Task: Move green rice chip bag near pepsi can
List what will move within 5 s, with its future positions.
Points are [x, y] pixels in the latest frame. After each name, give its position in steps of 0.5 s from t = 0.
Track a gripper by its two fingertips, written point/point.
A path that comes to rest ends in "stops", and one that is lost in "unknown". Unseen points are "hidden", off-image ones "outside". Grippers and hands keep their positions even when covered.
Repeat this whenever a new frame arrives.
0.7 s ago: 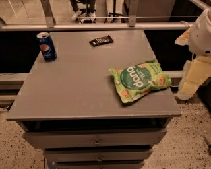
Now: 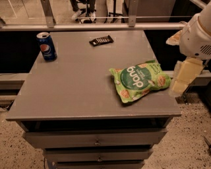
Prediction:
green rice chip bag: [140, 81] [140, 81] [140, 81] [140, 81] [140, 79] [139, 74] [138, 68] [137, 61] [134, 58] [127, 54] [110, 48]
robot gripper: [167, 42]/[172, 95] [156, 44]/[159, 91] [148, 47]/[150, 89] [144, 49]/[143, 89] [142, 56]/[141, 86] [140, 60]/[139, 81] [139, 53]/[138, 71] [138, 47]/[136, 61] [135, 44]/[134, 56] [129, 41]/[128, 52] [113, 34]/[113, 46]

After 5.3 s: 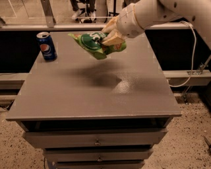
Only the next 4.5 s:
green rice chip bag: [99, 44] [86, 46] [76, 48] [72, 48] [69, 49] [67, 49] [65, 49] [66, 51] [69, 54] [69, 54]
robot gripper: [102, 31]/[102, 43] [89, 34]/[90, 45] [78, 37]/[81, 48] [74, 37]/[78, 48] [70, 38]/[75, 48] [67, 38]/[72, 48] [66, 39]/[71, 48] [64, 38]/[71, 49] [61, 36]/[72, 52] [61, 21]/[82, 56]

